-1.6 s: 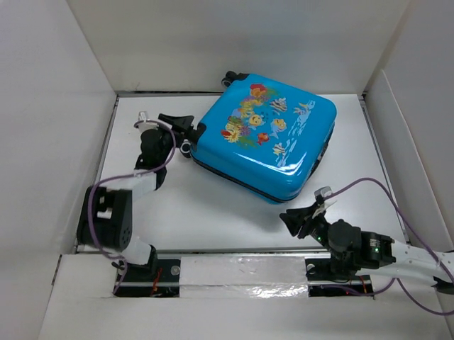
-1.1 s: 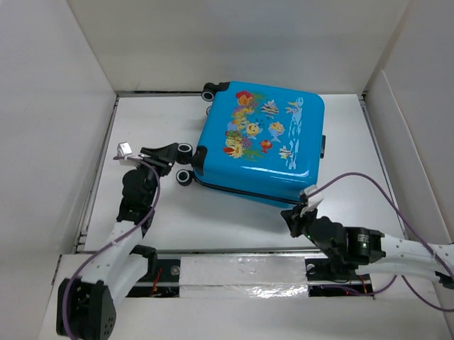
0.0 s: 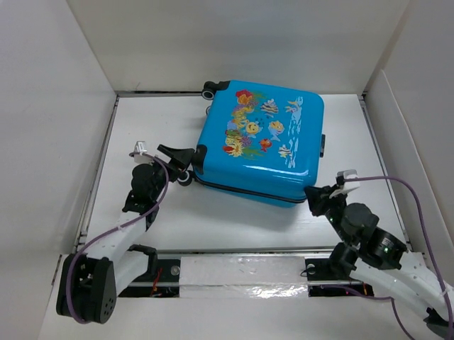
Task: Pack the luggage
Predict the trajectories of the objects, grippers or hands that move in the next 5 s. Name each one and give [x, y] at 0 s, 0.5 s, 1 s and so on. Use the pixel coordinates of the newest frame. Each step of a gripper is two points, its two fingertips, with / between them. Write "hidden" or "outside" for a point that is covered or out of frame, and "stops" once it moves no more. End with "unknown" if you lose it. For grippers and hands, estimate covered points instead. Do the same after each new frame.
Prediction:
blue suitcase with fish pictures: [258, 143] [256, 140] [254, 137] [253, 135] [253, 135] [253, 135] [253, 135] [253, 135] [253, 135] [253, 135] [250, 139]
robot's left gripper: [182, 161]/[192, 149] [185, 149]/[189, 140] [181, 131]/[184, 123] [180, 136]/[184, 127] [181, 138]/[184, 129] [182, 140]/[185, 131] [181, 139]/[185, 130] [182, 139]/[185, 130] [182, 139]/[186, 130] [183, 142]/[186, 133] [172, 143]/[176, 134]
robot's right gripper: [304, 187]/[306, 186] [281, 186]/[288, 182] [289, 199]/[296, 195] [299, 198]/[306, 197] [301, 192]/[307, 191] [300, 188]/[305, 187] [299, 192]/[304, 192] [300, 191]/[306, 190] [302, 187]/[305, 187] [300, 189]/[300, 189] [283, 201]/[283, 201]

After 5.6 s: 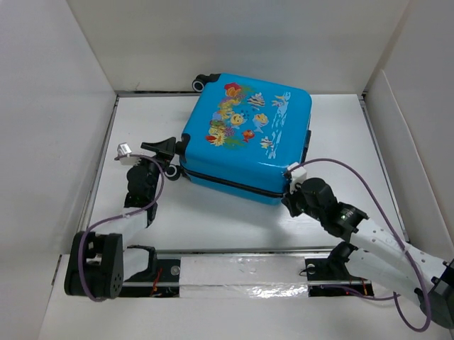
blue suitcase with fish pictures: [243, 138] [242, 137] [242, 137] [243, 137] [244, 136] [244, 135] [245, 133] [245, 133] [246, 133] [277, 137] [286, 144]
robot's left gripper: [166, 149]/[173, 138] [145, 134]/[153, 121] [231, 183]/[232, 183] [253, 186]/[254, 187] [264, 189]/[265, 189] [222, 172]/[237, 175] [157, 138]/[167, 124] [163, 135]/[171, 120] [169, 128]/[173, 120] [197, 143]/[204, 137] [206, 161]/[213, 158]
robot's right gripper: [280, 200]/[280, 200] [277, 198]/[277, 198] [277, 198]/[277, 198] [277, 201]/[277, 201] [270, 201]/[270, 201] [260, 197]/[260, 197] [260, 197]/[260, 197] [259, 197]/[259, 197] [262, 196]/[262, 196] [259, 195]/[259, 195] [228, 208]/[228, 208]

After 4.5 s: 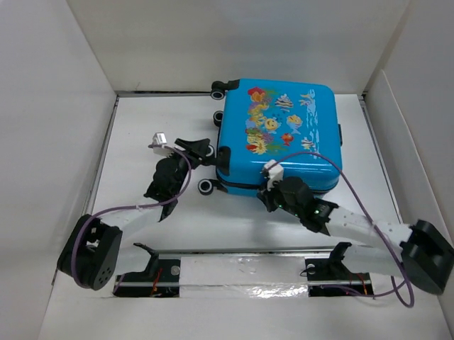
blue suitcase with fish pictures: [277, 137] [286, 144] [299, 144] [309, 142] [308, 142] [307, 142] [308, 142] [289, 140] [254, 136] [246, 137] [248, 135]
robot's left gripper: [201, 145]/[208, 140] [208, 162]/[215, 158] [260, 162]/[270, 161] [197, 133]/[213, 127] [221, 103]/[240, 111] [220, 102]/[237, 115] [224, 101]/[237, 111] [202, 118]/[219, 122] [186, 165]/[204, 161] [250, 190]/[251, 191] [287, 195]/[288, 197]
robot's right gripper: [255, 195]/[255, 195] [230, 208]/[230, 208] [278, 204]/[278, 204] [281, 206]/[281, 206] [279, 207]/[279, 207] [276, 207]/[276, 207] [276, 206]/[276, 206] [278, 209]/[278, 209] [290, 189]/[290, 189] [273, 198]/[273, 198] [283, 191]/[283, 191]

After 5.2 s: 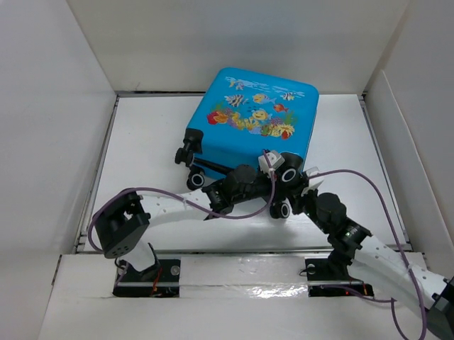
blue suitcase with fish pictures: [250, 135] [252, 131] [253, 132] [253, 133] [258, 130] [264, 127] [272, 129] [286, 138] [290, 141] [285, 141] [286, 144]
robot's left gripper: [290, 187]/[291, 188] [282, 176]/[285, 178] [217, 162]/[234, 164] [164, 147]/[193, 147] [175, 152]/[190, 154] [187, 152]/[201, 154] [235, 161]/[249, 164] [242, 173]/[254, 175] [245, 182]/[255, 183] [238, 174]/[248, 173] [245, 182]/[253, 182]
robot's right gripper: [282, 191]/[282, 191] [277, 188]/[277, 188] [276, 192]/[276, 192] [273, 193]/[273, 193] [274, 192]/[274, 192] [277, 188]/[277, 188] [270, 174]/[270, 174] [241, 184]/[241, 184] [245, 193]/[245, 193] [227, 186]/[227, 186] [234, 196]/[234, 196]

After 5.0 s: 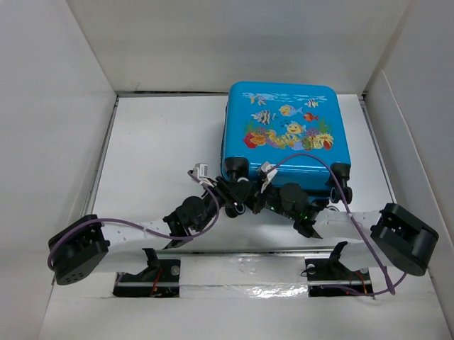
robot's left gripper: [245, 182]/[253, 182] [238, 187]/[253, 190] [225, 188]/[238, 192] [211, 187]/[225, 194] [211, 189]/[213, 190] [225, 188]/[226, 188] [232, 191]/[233, 192] [230, 190]/[231, 190] [225, 187]/[228, 188] [226, 186]/[231, 188] [232, 185]/[235, 186]
robot's right gripper: [234, 196]/[234, 196] [233, 209]/[244, 196] [240, 200]/[254, 186] [235, 196]/[249, 181] [237, 192]/[249, 179] [227, 197]/[241, 182] [221, 192]/[235, 177] [220, 185]/[232, 175] stops

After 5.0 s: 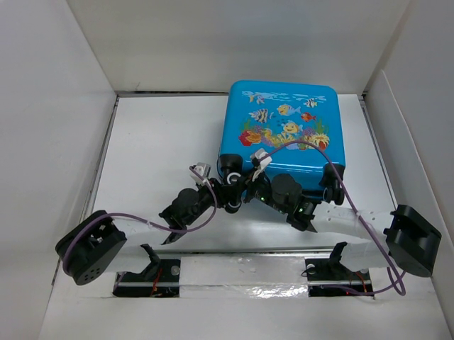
blue suitcase with fish pictures: [282, 142] [280, 141] [275, 141] [275, 141] [274, 140] [278, 140] [285, 143] [281, 143] [280, 142] [279, 139] [291, 140]
robot's left gripper: [232, 185]/[235, 186] [228, 185]/[230, 185] [217, 182]/[219, 182] [217, 182]/[219, 182] [216, 180]/[217, 180] [217, 180]/[218, 180] [217, 182]/[219, 182] [212, 175]/[214, 175] [213, 175]/[215, 175] [209, 170]/[211, 170] [215, 171]/[217, 171]
robot's right gripper: [221, 184]/[232, 175] [223, 187]/[234, 178] [234, 182]/[240, 177] [212, 183]/[229, 172] [209, 174]/[224, 168] [215, 172]/[227, 169] [263, 177]/[263, 177] [241, 192]/[256, 180] [213, 193]/[228, 180] [214, 181]/[222, 178] [243, 189]/[245, 188]

